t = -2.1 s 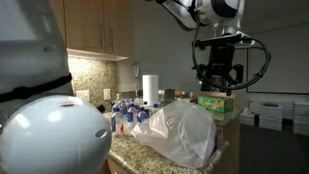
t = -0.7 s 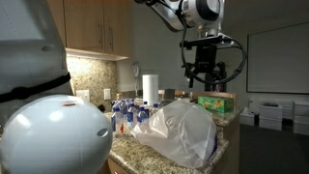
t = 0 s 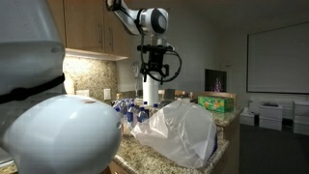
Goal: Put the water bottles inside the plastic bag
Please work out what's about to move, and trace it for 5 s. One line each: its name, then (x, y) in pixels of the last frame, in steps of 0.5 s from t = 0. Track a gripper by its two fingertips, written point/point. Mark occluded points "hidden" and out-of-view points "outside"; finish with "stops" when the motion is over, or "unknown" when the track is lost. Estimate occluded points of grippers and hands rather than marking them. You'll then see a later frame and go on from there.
water bottle with blue cap: (142, 120) (142, 120) (142, 120) (142, 120) (143, 121) (147, 126) hidden hidden hidden hidden hidden
gripper: (162, 85)/(146, 83) (156, 93)/(142, 91) (155, 93)/(140, 91) (148, 101)/(134, 99) (142, 118)/(128, 116) (149, 107)/(136, 107) (153, 103)/(142, 103) (157, 104)/(146, 105) (159, 106)/(148, 106) (159, 105)/(153, 105) (160, 105)/(153, 105)

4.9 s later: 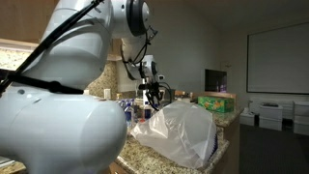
water bottle with blue cap: (155, 116) (155, 116) (155, 116) (155, 116) (157, 113) (152, 112) (154, 114) (155, 110) (156, 116) (158, 121) (161, 122)
gripper: (159, 105)/(154, 105) (161, 104)/(151, 104) (158, 106)/(152, 106) (157, 106)/(153, 106) (159, 105)/(156, 105) (149, 102)/(145, 103) (152, 104)/(148, 106) (151, 99)/(147, 103) (148, 103)/(144, 107) (149, 114)/(145, 119) (154, 118)/(151, 123)

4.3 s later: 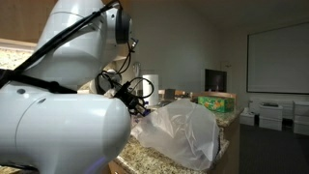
water bottle with blue cap: (156, 121) (160, 122) (164, 123) (168, 125) (174, 137) (176, 141) stops
gripper: (148, 111)/(145, 115) (152, 118)/(149, 122) (159, 118)/(156, 122) (163, 114)/(159, 121) (164, 107)/(157, 119) (162, 105)/(152, 115) (152, 105)/(140, 110) (139, 92)/(128, 93) (127, 95)/(116, 92) (124, 103)/(111, 100) (119, 107)/(105, 104)

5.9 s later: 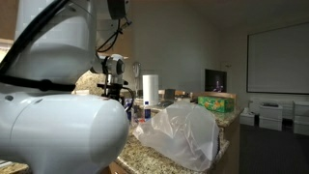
water bottle with blue cap: (176, 142) (176, 142) (176, 142) (176, 142) (176, 142) (176, 142) (176, 142) (176, 142) (179, 143) (185, 146) (186, 146)
water bottle with blue cap: hidden hidden hidden (131, 117) (135, 117) (141, 117) (147, 122) (153, 126) (157, 133) (161, 142) (162, 144)
gripper: (118, 112)/(106, 111) (117, 112)/(110, 111) (119, 112)/(114, 112) (128, 107)/(124, 108) (132, 106)/(127, 108) (139, 106)/(135, 109) (145, 107)/(141, 111) (150, 116)/(146, 120) (156, 121)/(152, 126) (159, 118)/(150, 128) (151, 117)/(139, 127)

